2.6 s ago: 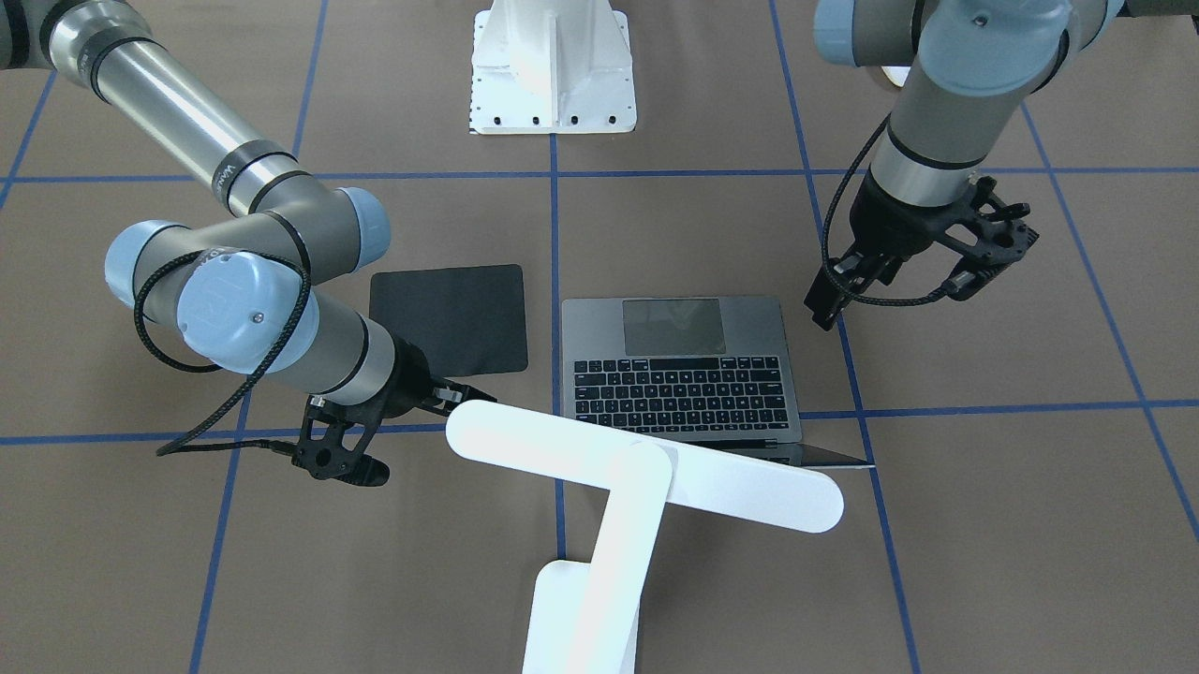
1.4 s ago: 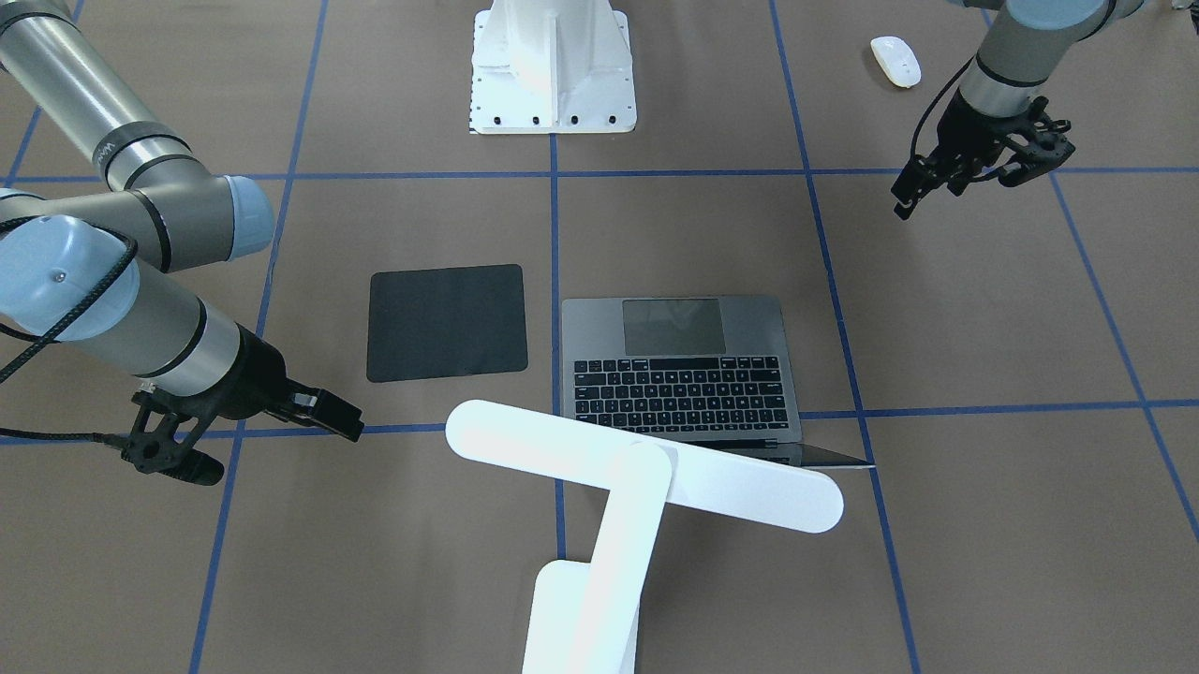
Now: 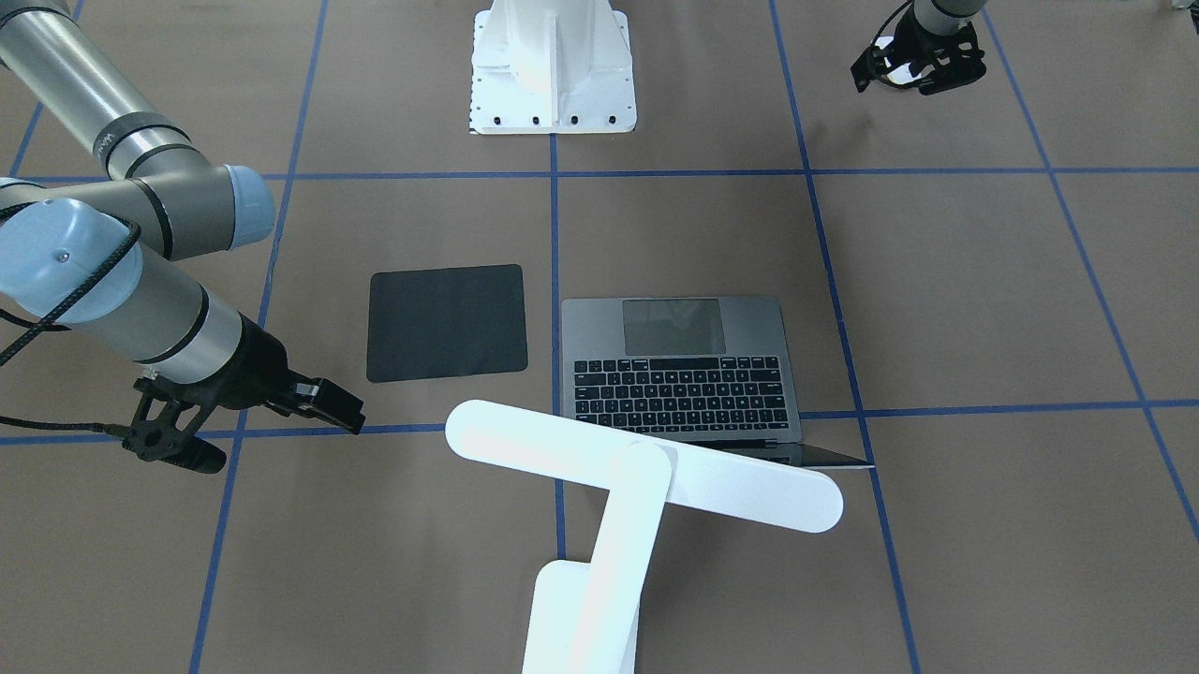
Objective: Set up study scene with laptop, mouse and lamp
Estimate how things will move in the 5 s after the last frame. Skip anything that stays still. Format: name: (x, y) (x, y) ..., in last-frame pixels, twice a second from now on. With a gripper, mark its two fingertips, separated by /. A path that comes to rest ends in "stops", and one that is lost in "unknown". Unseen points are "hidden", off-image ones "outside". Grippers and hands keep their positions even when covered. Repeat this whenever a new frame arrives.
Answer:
white computer mouse: (896, 60) (896, 60) (896, 60) (896, 60) (896, 60) (896, 60) (895, 60) (882, 59) (869, 59) (834, 71) (745, 114)
robot's left gripper: (910, 73)/(860, 86) (927, 58)/(876, 71) (920, 51)/(871, 63) (923, 50)/(874, 61) (921, 49)/(872, 59) (917, 46)/(870, 55) (912, 49)/(875, 55) (907, 47)/(876, 52) (889, 45)/(859, 50) (848, 56)/(821, 61) (751, 101)/(720, 109)
robot's right gripper: (358, 425)/(294, 410) (369, 421)/(305, 407) (380, 415)/(315, 402) (386, 413)/(322, 401) (388, 411)/(323, 400) (392, 407)/(327, 397) (395, 404)/(329, 394) (397, 403)/(331, 393) (398, 403)/(332, 393) (399, 404)/(334, 394) (388, 413)/(324, 402)

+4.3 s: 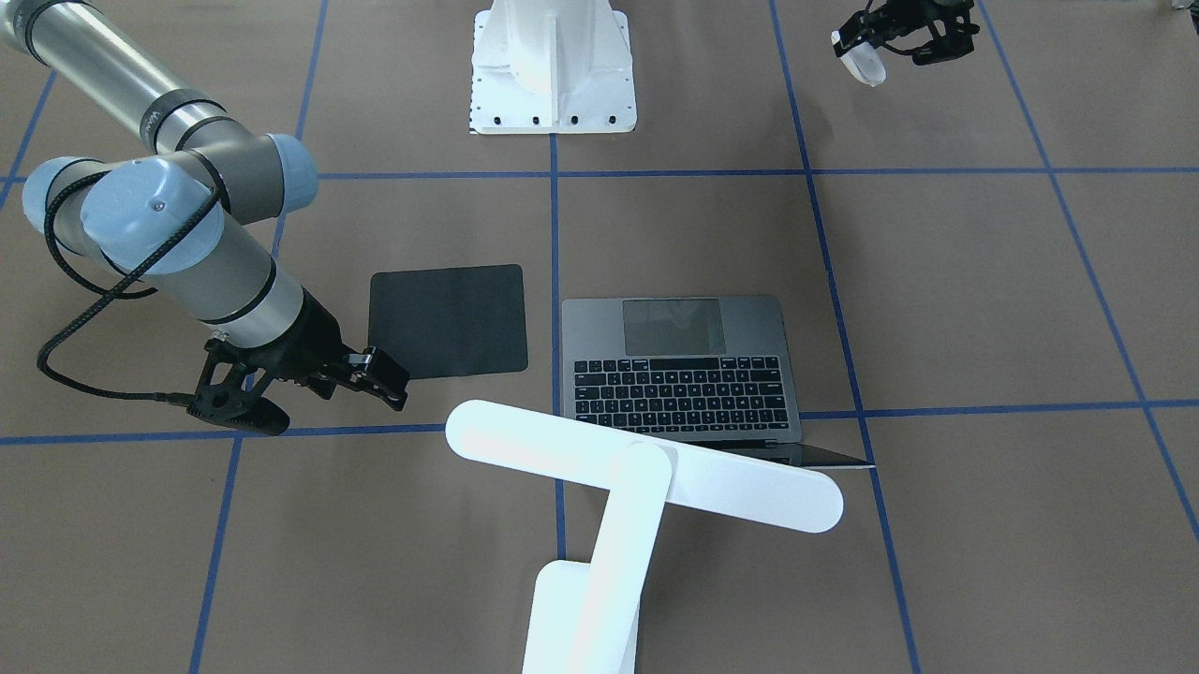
white computer mouse: (860, 58) (779, 99) (683, 147) (595, 194) (521, 238) (503, 267) (485, 296) (474, 310) stops
robot's left gripper: (866, 47)/(837, 52) (786, 87)/(757, 95) (672, 131)/(637, 140) (588, 187)/(548, 192) (532, 240)/(489, 241) (498, 283)/(455, 285) (500, 298)/(458, 301) (501, 311)/(460, 314) (499, 311)/(457, 313) (493, 304)/(452, 306) (497, 300)/(453, 302)
robot's right gripper: (399, 403)/(334, 393) (394, 411)/(329, 400) (357, 420)/(293, 408) (256, 432)/(189, 423) (181, 433)/(110, 428) stops

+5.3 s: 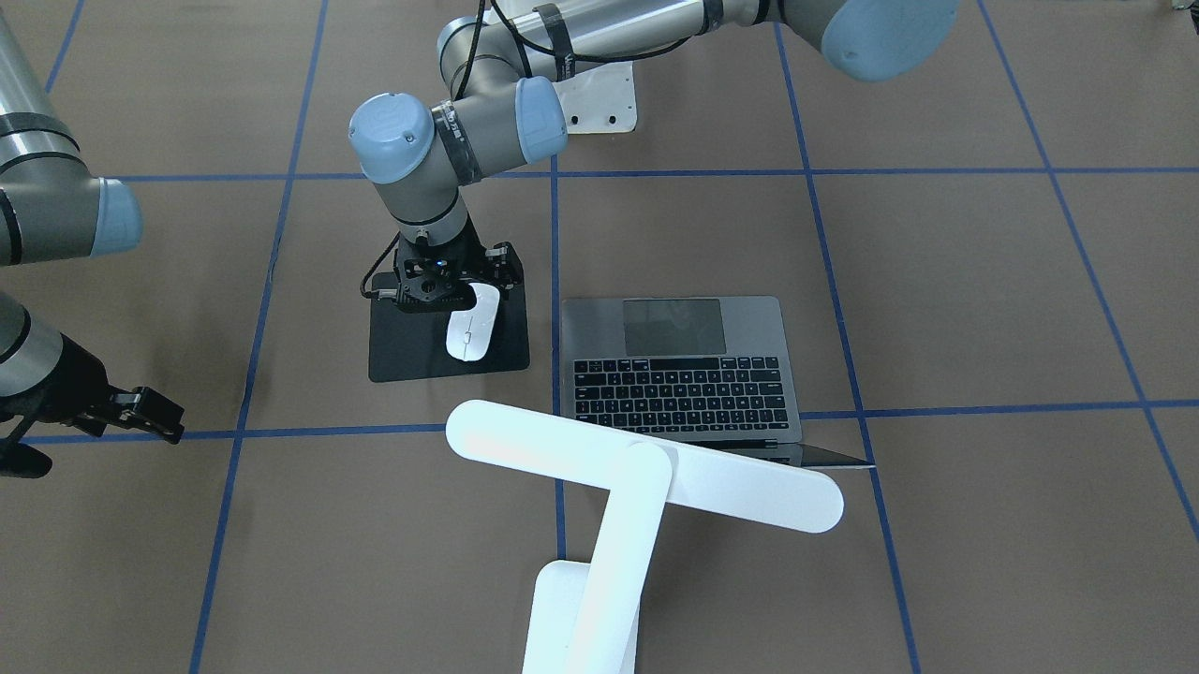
robot's left gripper: (504, 296)/(443, 299) (516, 287)/(450, 292) (631, 269)/(562, 272) (821, 288)/(747, 286) (1091, 313)/(1006, 309) outside/(1176, 277) outside outside stops
robot's right gripper: (177, 435)/(105, 430) (169, 431)/(98, 427) (100, 403)/(28, 407) outside outside outside outside outside outside outside outside

